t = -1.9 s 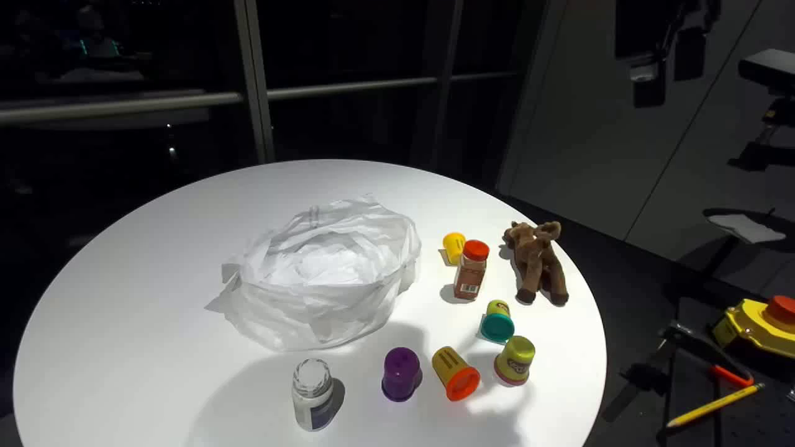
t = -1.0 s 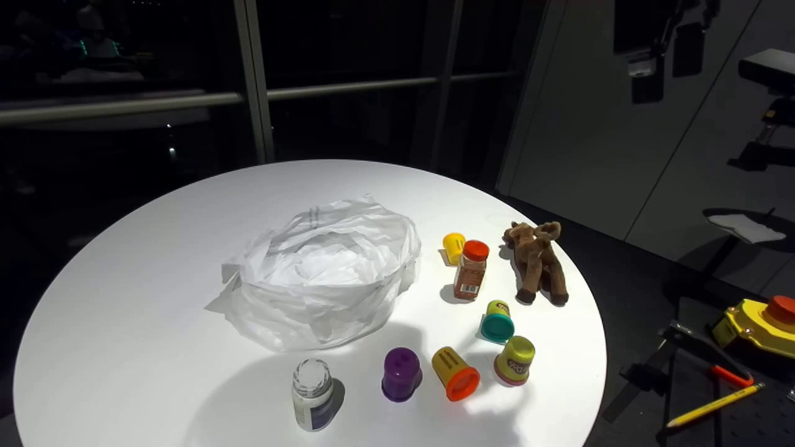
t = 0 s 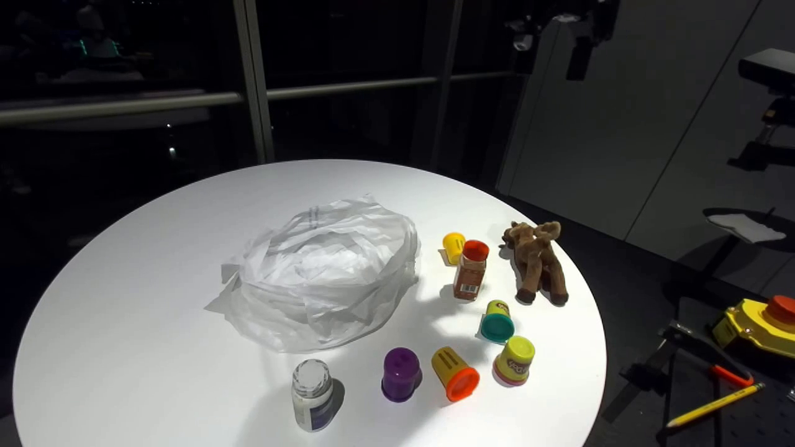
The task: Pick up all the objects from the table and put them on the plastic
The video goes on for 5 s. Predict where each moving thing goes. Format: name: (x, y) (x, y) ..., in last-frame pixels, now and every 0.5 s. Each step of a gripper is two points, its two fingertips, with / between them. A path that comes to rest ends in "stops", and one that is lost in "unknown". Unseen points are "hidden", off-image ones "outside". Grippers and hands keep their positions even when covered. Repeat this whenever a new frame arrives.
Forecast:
small yellow play-dough tub: (455, 248) (455, 248) (455, 248) (455, 248) (455, 248) (455, 248) (455, 248) (455, 248) (453, 247) (449, 244) (436, 229)
gripper: (575, 80)/(528, 77) (507, 116)/(462, 107) (493, 168)/(451, 163) (494, 190)/(454, 188) (491, 190)/(451, 188) (480, 208)/(441, 206) (479, 230)/(440, 229) (474, 245)/(436, 243) (474, 254)/(435, 251) (461, 258)/(439, 255) (443, 242)/(427, 238)

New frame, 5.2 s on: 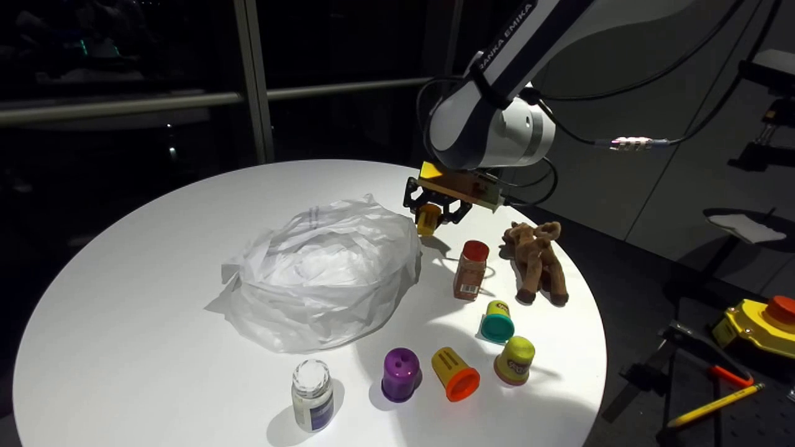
small yellow play-dough tub: (429, 220) (416, 199) (391, 214) (367, 228) (352, 245) stops
gripper: (433, 230)/(417, 225) (424, 200)/(406, 194) (398, 218)/(378, 219) (369, 231)/(350, 235) (364, 247)/(342, 254) (365, 247)/(327, 260) (397, 225)/(349, 234) (491, 208)/(439, 212) (503, 213)/(452, 217) stops

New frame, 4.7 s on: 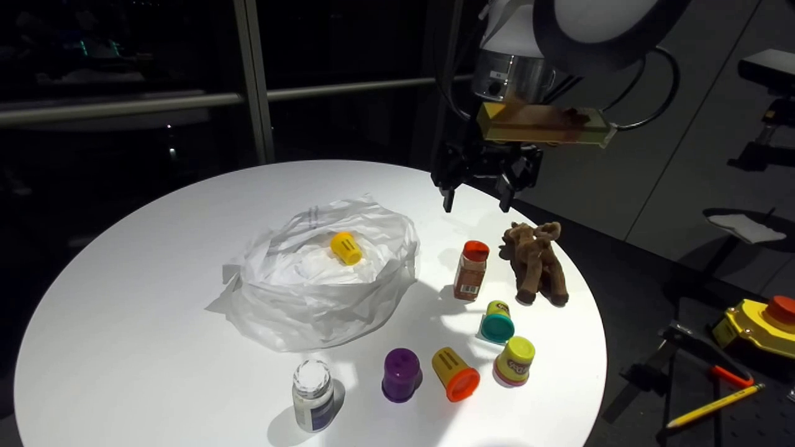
spice jar with red lid: (471, 271) (471, 271) (471, 271) (471, 271) (471, 271) (470, 271) (465, 269) (461, 209) (437, 156) (387, 162) (352, 184)
gripper: (502, 209)/(450, 210) (508, 219)/(457, 219) (509, 229)/(460, 229) (498, 238)/(452, 239) (495, 255)/(448, 257) (489, 258)/(447, 258) (478, 260)/(453, 260) (479, 213)/(452, 211) (457, 136)/(427, 136) (396, 151)/(368, 152) (364, 173)/(338, 175)

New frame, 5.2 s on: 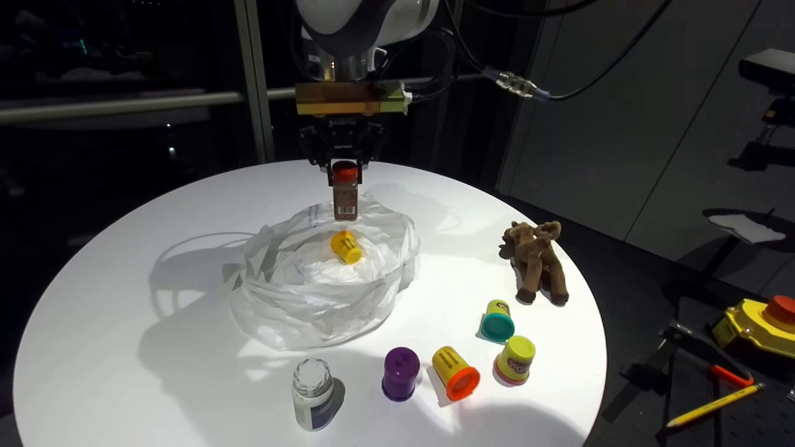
spice jar with red lid: (345, 192) (330, 207) (325, 236) (325, 246) stops
gripper: (359, 182)/(334, 184) (343, 197)/(318, 199) (340, 226)/(315, 229) (341, 213)/(295, 220) (344, 174)/(292, 187) (358, 197)/(304, 214) (360, 199)/(306, 216) (394, 220)/(346, 237) (423, 252)/(377, 260) (458, 271)/(408, 271) (494, 245)/(447, 230)

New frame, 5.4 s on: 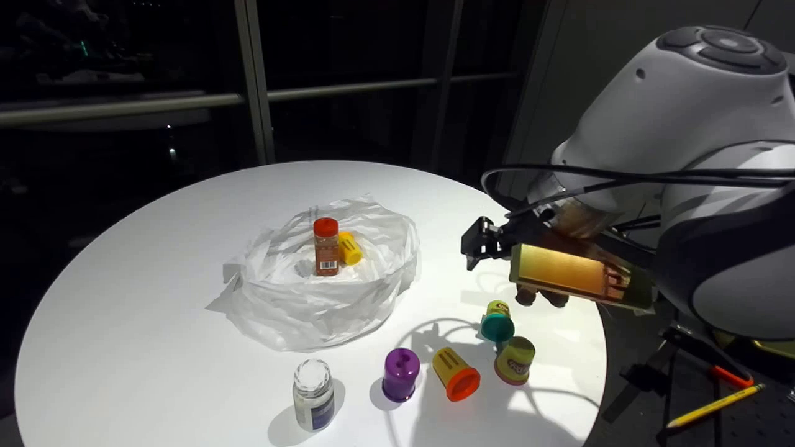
play-dough tub with teal lid: (497, 322) (497, 322) (497, 322) (489, 319) (481, 316) (472, 313) (445, 291) (401, 207) (382, 192) (383, 233) (403, 260)
gripper: (524, 278)/(471, 267) (536, 282)/(478, 277) (520, 285)/(465, 281) (515, 317)/(461, 311) (502, 326)/(462, 321) (482, 323)/(460, 320) (453, 296)/(428, 292) (402, 199)/(377, 193) (393, 195)/(371, 192) (388, 225)/(363, 224) (394, 235)/(346, 239)

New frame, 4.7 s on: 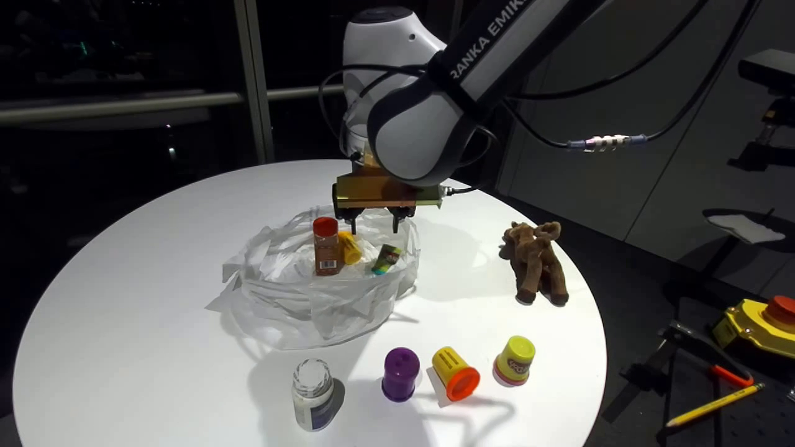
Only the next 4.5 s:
play-dough tub with teal lid: (386, 260) (402, 258) stops
gripper: (393, 230)/(356, 231) (395, 241)/(344, 242) (454, 260)/(396, 257) (539, 305)/(476, 305) (539, 304)/(478, 298) (550, 321)/(488, 313) (563, 341)/(503, 335) (545, 344)/(489, 340) (546, 365)/(489, 365) (532, 365)/(489, 365)

